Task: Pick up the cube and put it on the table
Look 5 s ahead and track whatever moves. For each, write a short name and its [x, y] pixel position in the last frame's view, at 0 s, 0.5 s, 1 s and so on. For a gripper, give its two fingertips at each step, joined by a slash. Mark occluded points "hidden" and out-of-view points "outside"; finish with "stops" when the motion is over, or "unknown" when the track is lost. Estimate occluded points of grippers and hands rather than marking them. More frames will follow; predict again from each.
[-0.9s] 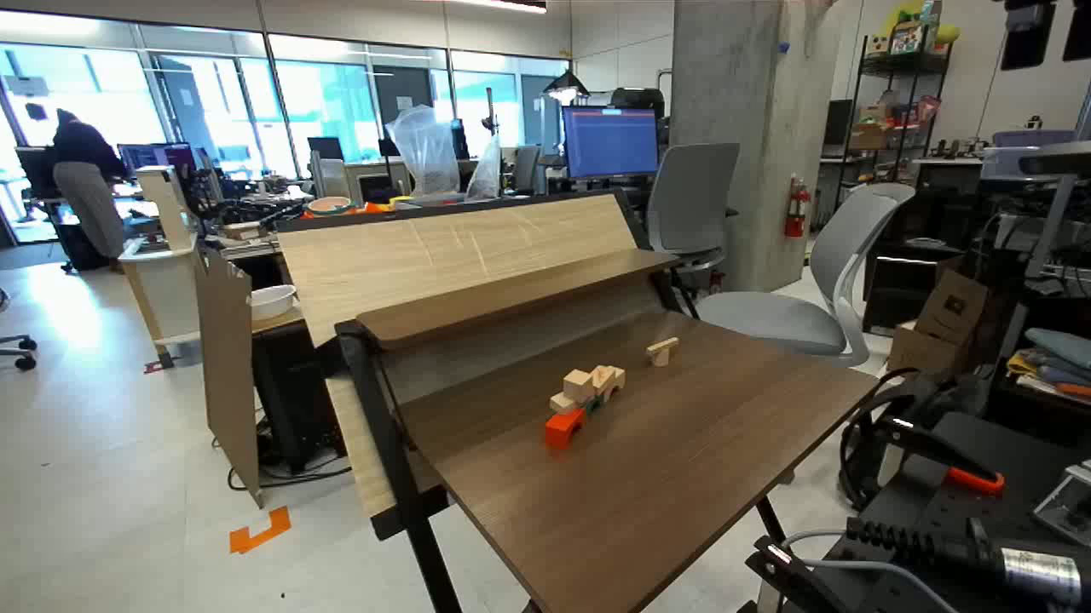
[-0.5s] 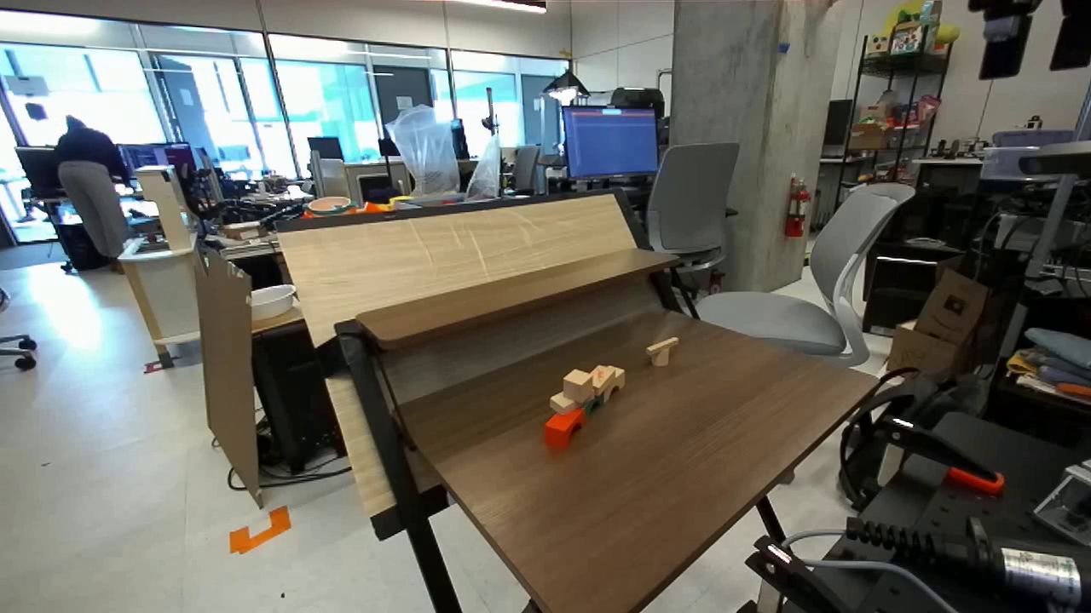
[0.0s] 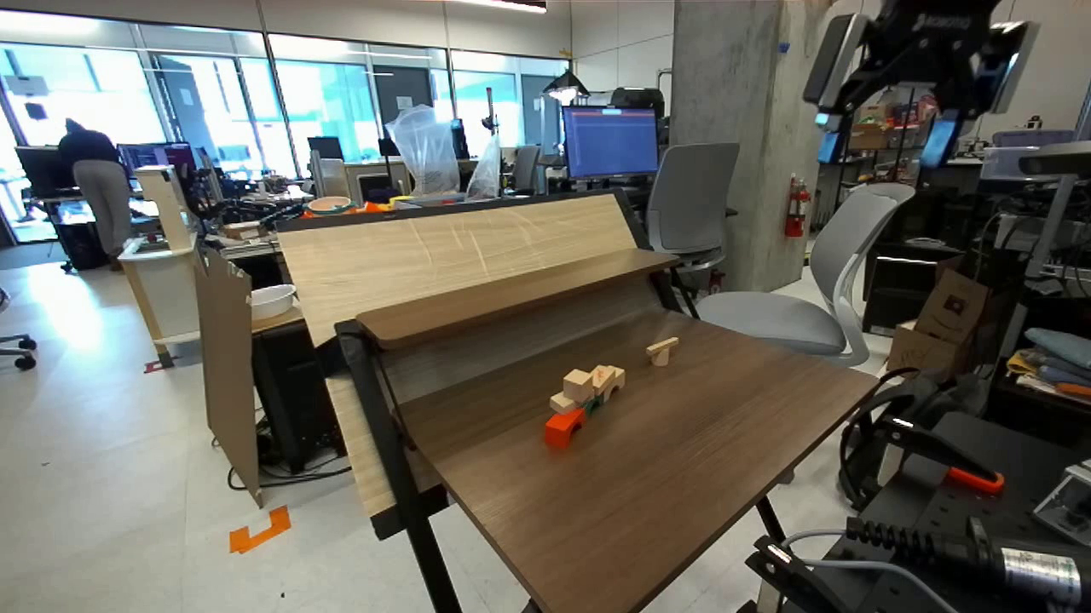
plain wooden cube: [578, 385] [578, 385] [578, 385] [578, 385] [578, 385] [578, 385] [578, 385] [578, 385] [578, 385] [587, 371] [603, 347]
gripper: [927, 166]/[831, 164] [809, 249]/[718, 231] [758, 278]/[688, 251] [702, 301]/[653, 269] [665, 338]/[621, 307] [640, 360]/[596, 331] [622, 370]/[574, 343] [604, 376]/[556, 349] [594, 386]/[548, 360] [579, 386]/[558, 374] [577, 360]/[562, 351]

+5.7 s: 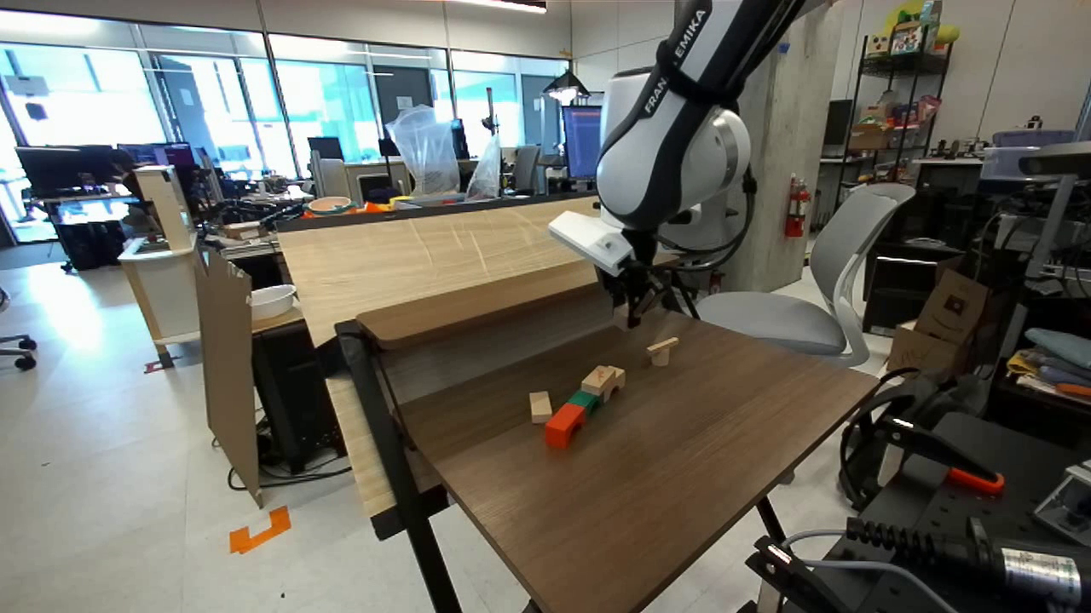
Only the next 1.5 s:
plain wooden cube: [624, 315] [662, 332] [683, 353] [682, 369]
gripper: [632, 324]/[619, 315] [674, 334]/[661, 326] [700, 365]/[687, 356] [689, 380]/[677, 370]

